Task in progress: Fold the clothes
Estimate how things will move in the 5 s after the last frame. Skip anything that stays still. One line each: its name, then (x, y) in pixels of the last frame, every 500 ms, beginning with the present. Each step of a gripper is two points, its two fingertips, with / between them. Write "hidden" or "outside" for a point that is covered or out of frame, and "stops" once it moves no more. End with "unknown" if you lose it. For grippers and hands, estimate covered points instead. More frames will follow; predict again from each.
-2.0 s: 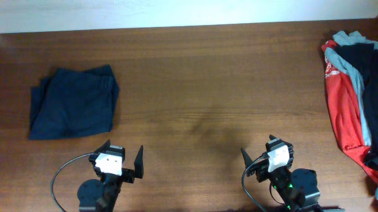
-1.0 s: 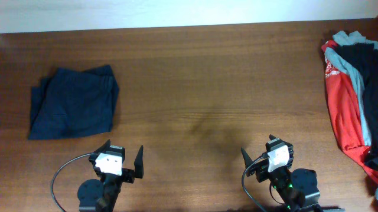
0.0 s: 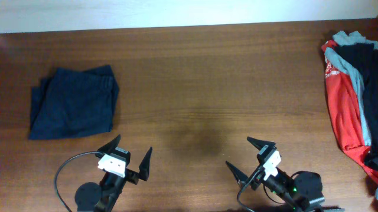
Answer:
dark T-shirt with white logo: (369, 85) (369, 85) (369, 85) (369, 85) (369, 85) (368, 79) (338, 91) (263, 105) (183, 117) (152, 132) (196, 108)
robot's left gripper: (121, 136)/(150, 147) (94, 111)/(131, 118) (120, 102)/(149, 111) (120, 101)/(150, 110) (121, 102)/(150, 109) (121, 102)/(150, 109) (120, 95)/(149, 103) (101, 88)/(135, 93) (57, 88)/(99, 84) (27, 89)/(73, 78) (49, 85)/(92, 79)
robot's right gripper: (227, 161)/(248, 137) (249, 140)/(279, 124) (267, 108)/(297, 115) (365, 122)/outside outside outside (322, 64)/(323, 64) (194, 98)/(194, 98) (113, 113)/(113, 113) (180, 46)/(180, 45) (264, 54)/(281, 53)

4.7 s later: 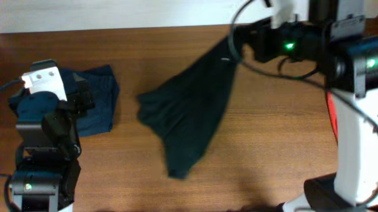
dark T-shirt with white logo: (190, 106) (200, 110) (210, 113) (213, 115) (209, 113) (194, 110) (188, 111) (191, 107) (198, 97) (205, 88) (207, 92)
robot's left gripper: (29, 88)/(75, 77) (74, 88)/(113, 87) (164, 95)/(183, 104) (180, 103)/(188, 108) (172, 90)/(172, 90) (144, 60)/(144, 60) (144, 59)/(144, 59) (143, 61)/(143, 61) (139, 50)/(139, 50) (86, 39)/(86, 39) (83, 62)/(83, 62)
robot's right gripper: (243, 33)/(244, 33) (273, 57)/(293, 59) (257, 67)/(278, 70) (256, 73)/(276, 76) (257, 75)/(277, 78) (231, 102)/(246, 105) (228, 102)/(245, 102) (238, 99)/(238, 99) (280, 69)/(280, 69) (332, 68)/(332, 68) (340, 87)/(340, 87)

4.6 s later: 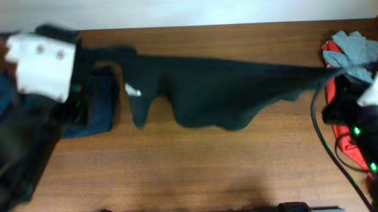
dark T-shirt with white logo: (207, 86) (207, 93) (208, 100) (209, 106) (209, 106) (209, 106) (210, 107) (213, 108) stops
robot's left gripper: (77, 53)/(77, 53) (98, 49)/(98, 49) (157, 44)/(157, 44) (110, 38)/(139, 51) (34, 65)/(82, 60) (115, 131)/(140, 125) (140, 145)/(163, 142) (150, 145)/(173, 146) (159, 151)/(182, 155) (166, 145)/(173, 146) (143, 136)/(143, 136)
robot's right gripper: (339, 75)/(340, 75) (331, 84)/(332, 84) (277, 66)/(281, 67) (284, 80)/(306, 86) (297, 84)/(325, 91) (263, 131)/(286, 141) (260, 140)/(266, 145) (288, 127)/(288, 127) (297, 129)/(297, 129) stops

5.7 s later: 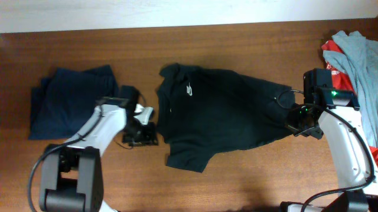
dark T-shirt with white logo: (217, 112) (217, 112) (216, 113) (211, 114) (212, 117) (213, 121) (214, 124) (213, 116) (212, 111) stops
robot's left gripper: (149, 146)/(160, 145) (168, 158)/(180, 162) (171, 167)/(171, 167) (137, 157)/(137, 157) (132, 159)/(132, 159) (131, 160)/(131, 160) (131, 158)/(131, 158) (130, 137)/(130, 137) (146, 109)/(146, 109) (154, 100)/(154, 100) (144, 93)/(160, 93)
robot's right gripper: (297, 129)/(297, 129) (297, 129)/(297, 129) (297, 130)/(297, 130) (293, 139)/(295, 140) (279, 161)/(284, 163) (266, 174)/(279, 182) (272, 181)/(272, 181) (276, 155)/(276, 155) (281, 131)/(281, 131) (283, 129)/(283, 129) (276, 126)/(293, 137)

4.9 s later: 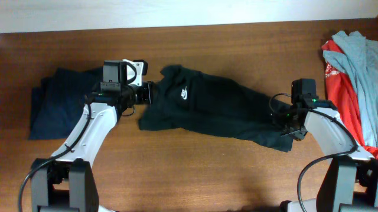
dark T-shirt with white logo: (212, 108) (212, 108) (212, 108) (209, 112) (204, 119) (210, 124) (210, 124) (209, 123) (207, 120) (201, 116) (201, 116)
robot's left gripper: (148, 90)/(159, 90) (135, 117)/(152, 115) (142, 124)/(149, 124) (132, 128)/(132, 128) (119, 137)/(127, 135) (117, 100)/(129, 98) (168, 85)/(179, 87) (175, 88)/(177, 88) (172, 62)/(172, 62) (170, 66)/(170, 66) (169, 67)/(169, 67)
robot's right gripper: (276, 124)/(290, 132) (279, 139)/(297, 154) (275, 146)/(281, 151) (280, 149)/(281, 149) (283, 157)/(283, 157) (280, 130)/(295, 140) (279, 121)/(293, 132) (279, 120)/(294, 130) (282, 113)/(293, 122) (257, 105)/(266, 111) (256, 109)/(264, 116)

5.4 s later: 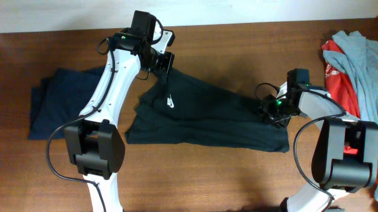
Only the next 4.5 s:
robot's left gripper: (169, 67)/(169, 67) (169, 67)/(169, 67) (168, 67)/(168, 67) (168, 67)/(168, 67) (168, 68)/(168, 68) (168, 68)/(168, 68) (168, 68)/(168, 68) (167, 72)/(167, 72) (157, 96)/(157, 96) (145, 96)/(155, 99)
robot's right gripper: (255, 112)/(265, 120) (264, 111)/(264, 111) (262, 112)/(271, 117) (265, 113)/(266, 113) (265, 105)/(275, 111) (261, 111)/(271, 117) (270, 112)/(272, 113) (283, 102)/(284, 102) (286, 114)/(286, 114) (280, 116)/(298, 124)

